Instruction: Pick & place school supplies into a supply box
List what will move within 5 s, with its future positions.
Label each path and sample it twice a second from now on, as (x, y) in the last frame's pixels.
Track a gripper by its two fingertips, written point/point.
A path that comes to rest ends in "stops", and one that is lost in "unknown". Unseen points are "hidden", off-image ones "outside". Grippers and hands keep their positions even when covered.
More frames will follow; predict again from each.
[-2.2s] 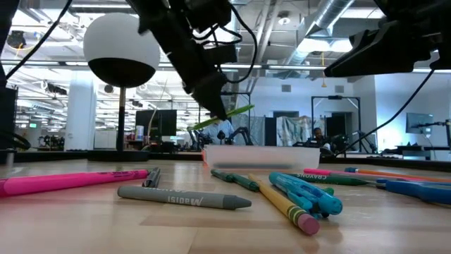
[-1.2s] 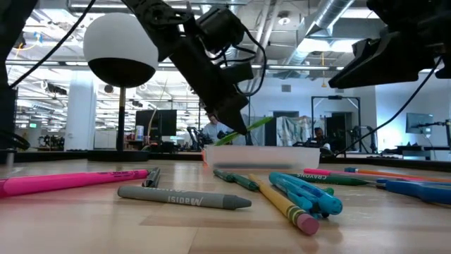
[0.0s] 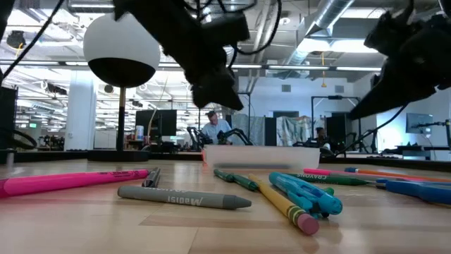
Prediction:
orange pencil with blue eraser: (403, 175) (403, 175) (403, 175) (403, 175) (402, 175) (405, 175) (406, 176) (404, 176) (404, 176) (398, 153) (336, 124)
robot's left gripper: (237, 98)/(241, 106) (198, 66)/(202, 76) (173, 39)/(178, 49) (173, 41)/(179, 52) (172, 43)/(178, 53) (172, 43)/(178, 53) (169, 46)/(174, 56) (169, 46)/(174, 56) (169, 46)/(173, 56) (166, 51)/(171, 61) (166, 52)/(170, 62)
robot's right gripper: (351, 118)/(349, 119) (356, 129)/(358, 133) (355, 167)/(358, 167) (353, 162)/(356, 161) (370, 175)/(374, 173) (398, 188)/(400, 185) (441, 187)/(438, 183) (435, 185)/(435, 184) (431, 184)/(430, 183) (410, 157)/(410, 157) (324, 121)/(324, 121)

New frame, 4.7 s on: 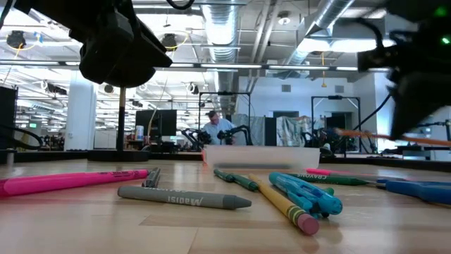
orange pencil with blue eraser: (395, 138) (297, 116) (263, 114) (259, 137) hidden hidden hidden hidden hidden hidden hidden
robot's left gripper: (165, 51)/(169, 62) (166, 52)/(170, 62) (164, 54)/(168, 65) (163, 55)/(167, 65) (163, 55)/(167, 66) (153, 73)/(156, 82) (99, 108)/(100, 117) (2, 111)/(4, 121) outside outside outside
robot's right gripper: (387, 137)/(387, 137) (291, 115)/(291, 115) (262, 117)/(262, 117) (263, 139)/(263, 139) (261, 143)/(262, 141) (259, 128)/(261, 124) (289, 78)/(289, 79) (307, 71)/(303, 73) (324, 66)/(316, 69) (327, 64)/(319, 67) (329, 63)/(320, 65)

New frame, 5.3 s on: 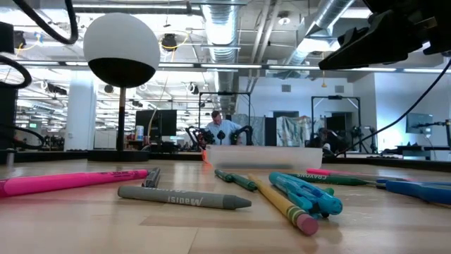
black pen: hidden hidden hidden (1, 168) (4, 169) (11, 171) (14, 174) (15, 174) (15, 174) (15, 174) (62, 154)
robot's left gripper: outside outside outside outside outside outside outside outside outside outside (65, 160)/(64, 161)
robot's right gripper: (329, 63)/(320, 66) (329, 63)/(320, 66) (328, 63)/(320, 66) (328, 63)/(320, 66) (328, 63)/(320, 66) (328, 63)/(320, 66) (328, 63)/(320, 67) (332, 73)/(324, 76) stops

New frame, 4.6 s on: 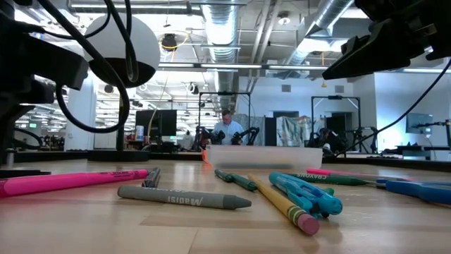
black pen: (15, 174) (74, 149) (191, 113) (231, 124) (240, 128) hidden hidden hidden hidden hidden hidden
robot's left gripper: outside (93, 150)/(93, 151) (217, 104)/(217, 104) (251, 116)/(252, 116) (253, 123)/(254, 123) (257, 119)/(259, 120) (249, 125)/(252, 127) (251, 124)/(251, 127) (206, 97)/(206, 105) (149, 46)/(151, 52) (133, 23)/(133, 30)
robot's right gripper: (332, 74)/(324, 76) (331, 74)/(323, 76) (333, 78)/(325, 79) (343, 97)/(335, 98) (345, 100)/(336, 100) (345, 100)/(336, 101) (344, 99)/(337, 101) (338, 138)/(335, 138) (337, 153)/(336, 153) (332, 156)/(332, 156) (332, 156)/(332, 156)

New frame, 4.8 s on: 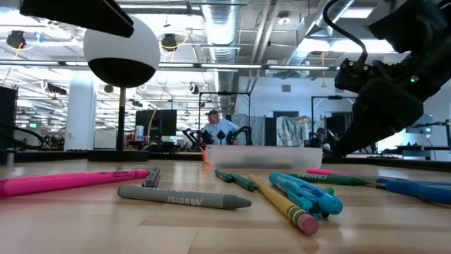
thin pink pen: (365, 176) (372, 175) (377, 175) (385, 175) (400, 175) (406, 176) (407, 176) (407, 176) (404, 174) (371, 153) (305, 112)
robot's right gripper: (332, 156)/(332, 156) (330, 163)/(331, 163) (336, 179)/(337, 177) (359, 187)/(359, 186) (408, 186)/(407, 186) (423, 189)/(418, 188) (416, 188)/(412, 187) (411, 187)/(410, 186) (400, 179)/(400, 179) (365, 153)/(365, 153) (280, 103)/(280, 103)

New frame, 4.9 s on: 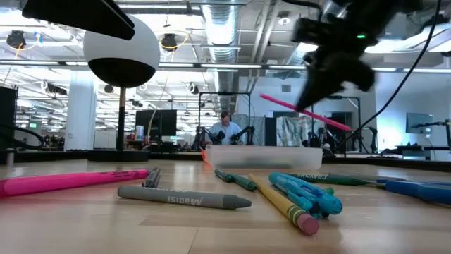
pink highlighter: (69, 181) (69, 181) (69, 181) (69, 181) (69, 181) (69, 181) (69, 181) (99, 186) (107, 187) stops
robot's left gripper: (132, 28)/(132, 35) (132, 28)/(132, 35) (131, 30)/(131, 36) (130, 32)/(129, 39) (123, 45)/(121, 51) (102, 104)/(99, 113) (85, 137)/(86, 144) (80, 166)/(82, 174) (99, 161)/(103, 167) (113, 183)/(118, 189) (104, 195)/(104, 201)
robot's right gripper: (294, 109)/(294, 109) (265, 101)/(265, 101) (255, 125)/(255, 125) (257, 144)/(258, 142) (264, 106)/(264, 104) (294, 76)/(290, 77) (301, 71)/(296, 73) (308, 67)/(301, 68) (308, 67)/(300, 68) (311, 73)/(303, 75) (313, 81)/(305, 82)

